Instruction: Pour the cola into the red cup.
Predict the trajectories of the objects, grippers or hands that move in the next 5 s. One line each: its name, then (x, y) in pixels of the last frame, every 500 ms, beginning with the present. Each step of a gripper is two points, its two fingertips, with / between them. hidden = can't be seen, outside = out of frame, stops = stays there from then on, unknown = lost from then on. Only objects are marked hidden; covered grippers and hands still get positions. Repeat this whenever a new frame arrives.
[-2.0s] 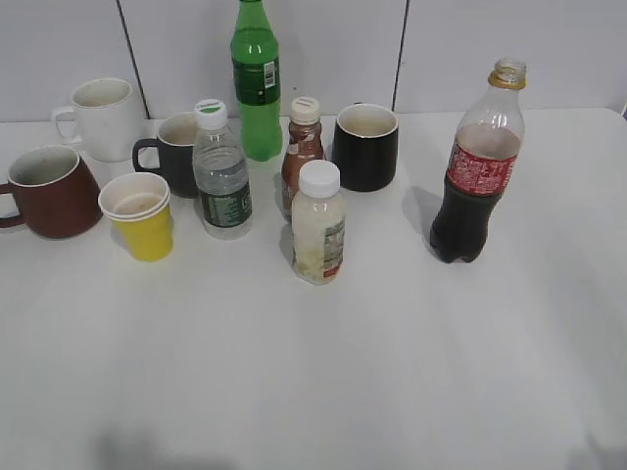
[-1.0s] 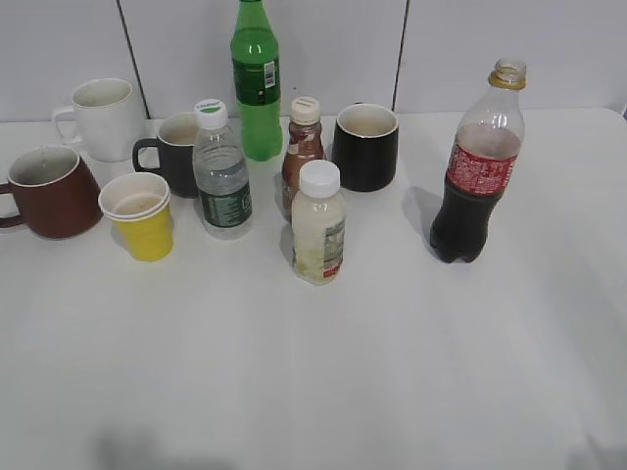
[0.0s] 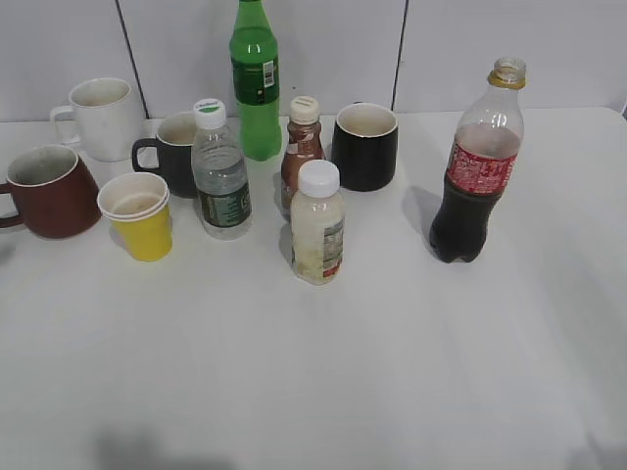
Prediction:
dark red mug: (51, 193) (51, 193) (51, 193) (51, 193) (51, 193) (53, 191) (53, 182) (32, 131) (11, 86) (6, 109) (17, 130)
robot's left gripper: outside outside outside/(5, 199) outside/(8, 228) outside/(15, 208) (3, 192)/(14, 192) (12, 193)/(17, 193) outside outside outside outside
robot's right gripper: outside outside outside outside outside outside outside outside (514, 149)/(577, 135) (475, 197)/(534, 187) (440, 183)/(493, 174)

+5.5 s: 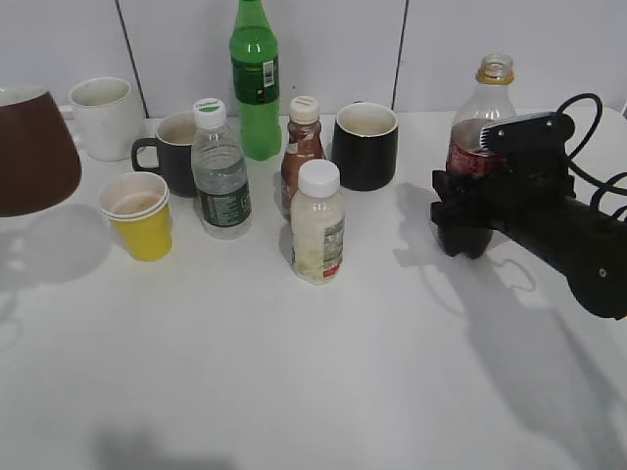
dark red mug: (27, 151) (103, 184) (176, 212) (242, 230) (268, 231) (273, 232) (268, 213) (263, 194) (259, 174) (88, 80) (33, 127)
cola bottle with red label: (477, 162) (452, 143) (427, 132) (402, 133) (408, 118) (411, 100) (409, 105) (406, 109) (404, 114) (468, 85) (512, 95)
robot's left gripper: outside (30, 170)/(36, 170) (123, 210)/(128, 211) (184, 206)/(189, 208) (211, 202)/(215, 204) (216, 203)/(221, 206) (216, 203)/(221, 206) (218, 200)/(222, 202) (204, 151)/(208, 153) outside outside
robot's right gripper: (439, 178)/(478, 168) (441, 163)/(479, 136) (403, 165)/(428, 117) (396, 146)/(411, 93) (404, 126)/(412, 72) (410, 101)/(414, 47) (410, 99)/(414, 45) (406, 104)/(414, 49) (383, 132)/(409, 81) (449, 101)/(497, 78) (468, 113)/(515, 92)

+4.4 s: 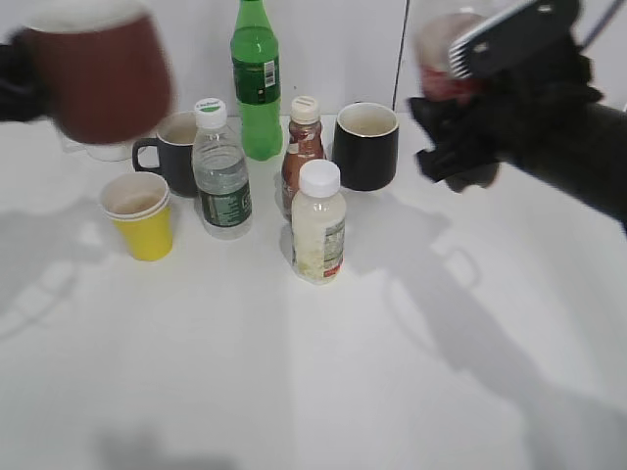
dark red mug: (100, 70) (39, 118) (53, 161) (55, 172) (58, 183) (59, 188) stops
cola bottle with red label: (458, 83) (507, 94) (505, 99) (505, 99) (505, 99) (505, 94) (508, 129) (504, 159) (494, 161) stops
robot's left gripper: (33, 57)/(39, 58) outside (5, 153)/(10, 153) (18, 176)/(22, 176) (11, 183)/(27, 184) outside/(20, 209) outside outside outside outside outside
robot's right gripper: (422, 103)/(469, 74) (470, 113)/(517, 92) (458, 115)/(504, 95) (457, 115)/(504, 96) (457, 115)/(504, 96) (459, 108)/(506, 92) (474, 127)/(518, 123) (462, 171)/(502, 169) (447, 168)/(500, 163) (490, 44)/(557, 34) outside

